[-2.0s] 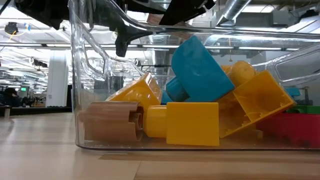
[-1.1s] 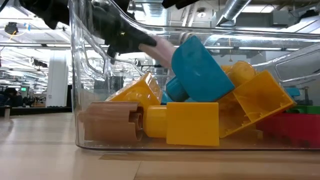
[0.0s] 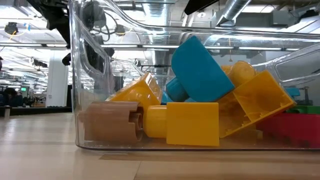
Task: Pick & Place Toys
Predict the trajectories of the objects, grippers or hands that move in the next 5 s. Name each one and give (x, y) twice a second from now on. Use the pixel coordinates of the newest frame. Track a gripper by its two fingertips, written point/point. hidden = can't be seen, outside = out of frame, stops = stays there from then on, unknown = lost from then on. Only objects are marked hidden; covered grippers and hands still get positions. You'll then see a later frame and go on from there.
pink box: (102, 86) (93, 100) (90, 104) stops
robot's left gripper: (100, 75)/(103, 74) (91, 81)/(94, 81) (93, 88)/(96, 88) (92, 89)/(96, 89) (90, 85)/(93, 85) (86, 87)/(90, 87) (86, 93)/(89, 94) (89, 86)/(95, 86) (99, 63)/(108, 59) (123, 31)/(125, 21) outside
robot's right gripper: (188, 12)/(200, 9) (188, 12)/(200, 9) (188, 14)/(199, 10) (188, 14)/(200, 10) (187, 17)/(199, 13) (188, 17)/(199, 13) (188, 17)/(199, 14) (188, 20)/(199, 17) (189, 21)/(200, 17) (218, 38)/(230, 31) (214, 42)/(231, 37)

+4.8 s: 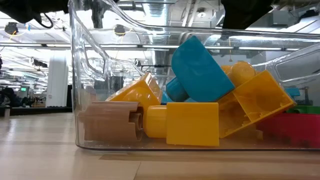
yellow studded brick: hidden hidden hidden hidden hidden hidden hidden (190, 39) (242, 4) (283, 10) (293, 24)
robot's right gripper: (222, 39)/(237, 33) (176, 58)/(193, 59) (169, 86)/(187, 90) (169, 102)/(187, 104) (168, 115)/(187, 115) (172, 115)/(181, 115) (171, 107)/(177, 107) (181, 30)/(183, 37) outside/(247, 6) outside/(293, 8) outside/(291, 9)

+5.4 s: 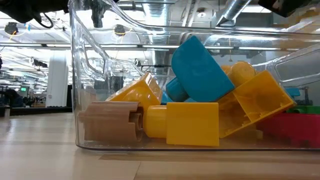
yellow studded brick: (301, 35) (304, 67) (307, 99) stops
robot's left gripper: outside outside (123, 19)/(120, 7) (133, 70)/(129, 64) (139, 102)/(138, 102) (137, 114)/(137, 114) (120, 125)/(120, 125) (99, 108)/(99, 108) (114, 83)/(110, 78) (129, 107)/(124, 110) (129, 119)/(126, 124)
robot's right gripper: outside/(286, 11) outside/(273, 19) outside/(274, 19) outside/(277, 19) outside/(277, 18) outside/(278, 19) outside/(278, 19) outside/(278, 20) outside/(276, 22) outside/(273, 23) outside/(276, 23)

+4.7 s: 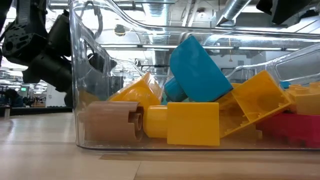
robot's left gripper: (130, 116)/(126, 122) (128, 118)/(126, 125) (126, 119)/(126, 125) (142, 96)/(145, 99) (142, 110)/(145, 113) (125, 119)/(127, 123) (85, 112)/(82, 113) (100, 73)/(99, 64) (93, 85)/(108, 77) (84, 109)/(99, 108) (79, 118)/(94, 120)

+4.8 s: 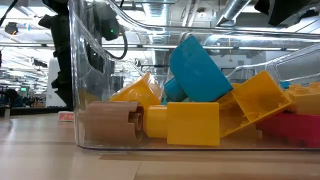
pink box: (71, 116) (82, 108) (93, 99) (102, 92) (103, 88) (105, 85) (105, 84) (105, 85) (105, 85) hidden hidden
robot's left gripper: (81, 115)/(96, 116) (80, 118)/(93, 121) (90, 111)/(102, 114) (109, 73)/(122, 71) (104, 60)/(118, 59) (101, 73)/(115, 75) (102, 82)/(116, 85) (101, 79)/(116, 82) (100, 79)/(116, 82) (100, 79)/(116, 82) (106, 56)/(122, 53)
robot's right gripper: outside/(275, 23) outside/(275, 23) outside/(275, 24) outside/(275, 24) outside/(275, 24) outside/(276, 25) outside/(273, 25) outside/(272, 26) outside/(272, 26) outside/(272, 26) (233, 7)/(231, 14)

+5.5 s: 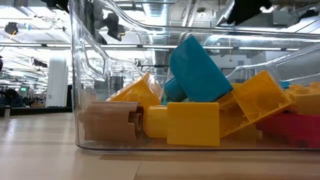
lime green brick: hidden hidden hidden hidden hidden hidden hidden hidden hidden (224, 53) (233, 48)
clear plastic bin: (198, 86) (198, 86) (198, 86) (198, 86) (193, 86) (188, 85) (183, 85) stops
robot's left gripper: (107, 42)/(121, 39) (106, 53)/(120, 53) (111, 55)/(125, 53) (112, 54)/(126, 52) (114, 52)/(127, 49) (115, 51)/(128, 49) stops
robot's right gripper: (228, 23)/(235, 24) (237, 83)/(242, 88) (250, 94)/(254, 106) (239, 96)/(240, 105) (241, 107)/(240, 116) (238, 116)/(237, 123) (233, 118)/(232, 122) (233, 119)/(231, 120) (228, 105)/(227, 106) (233, 35)/(226, 45) (251, 44)/(241, 59)

